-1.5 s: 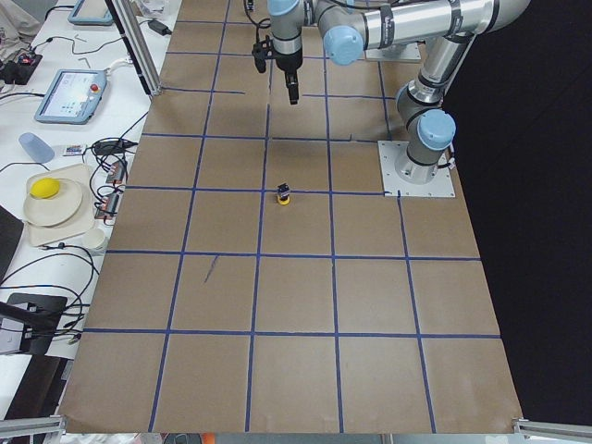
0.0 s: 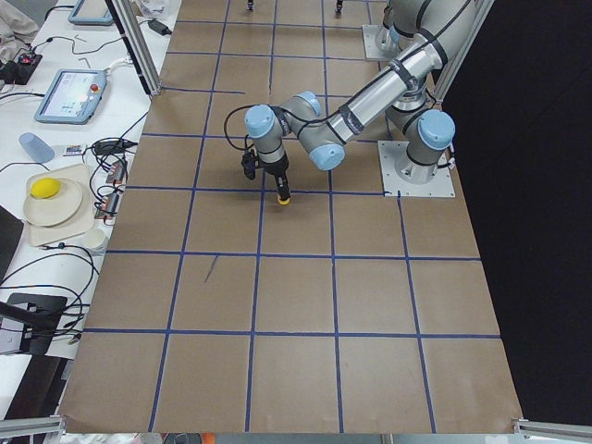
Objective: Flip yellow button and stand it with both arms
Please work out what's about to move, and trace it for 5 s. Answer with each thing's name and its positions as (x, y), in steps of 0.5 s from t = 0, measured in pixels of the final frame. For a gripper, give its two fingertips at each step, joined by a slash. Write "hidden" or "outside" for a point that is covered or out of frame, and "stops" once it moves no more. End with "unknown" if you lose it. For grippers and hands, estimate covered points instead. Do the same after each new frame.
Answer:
yellow push button with black body: (283, 194) (281, 194) (276, 177) (268, 131) (260, 75) (260, 30) hidden hidden hidden hidden hidden
robot's left gripper: (288, 198)/(284, 179) (289, 195)/(287, 185) (282, 181)/(281, 173) (274, 134)/(273, 126) (267, 80)/(266, 71) (268, 37)/(268, 28) outside outside stops

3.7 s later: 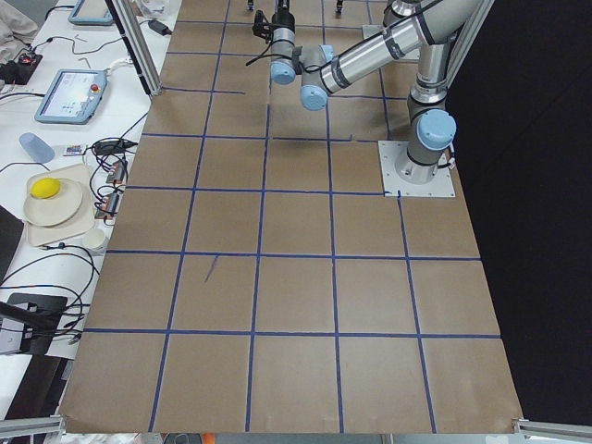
robot's left gripper: outside outside outside outside outside outside (264, 10)/outside (261, 42)/(259, 16) (270, 63)/(269, 42) (274, 68)/(274, 48) (273, 69)/(273, 50)

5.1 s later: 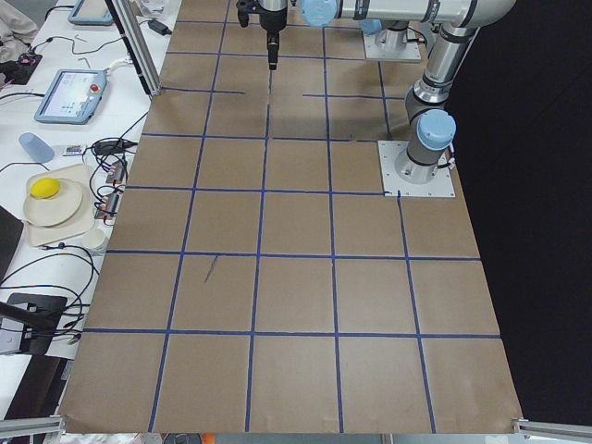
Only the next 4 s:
robot's right gripper: outside (293, 2)/outside (294, 3)/outside (297, 2)/outside outside outside outside outside outside

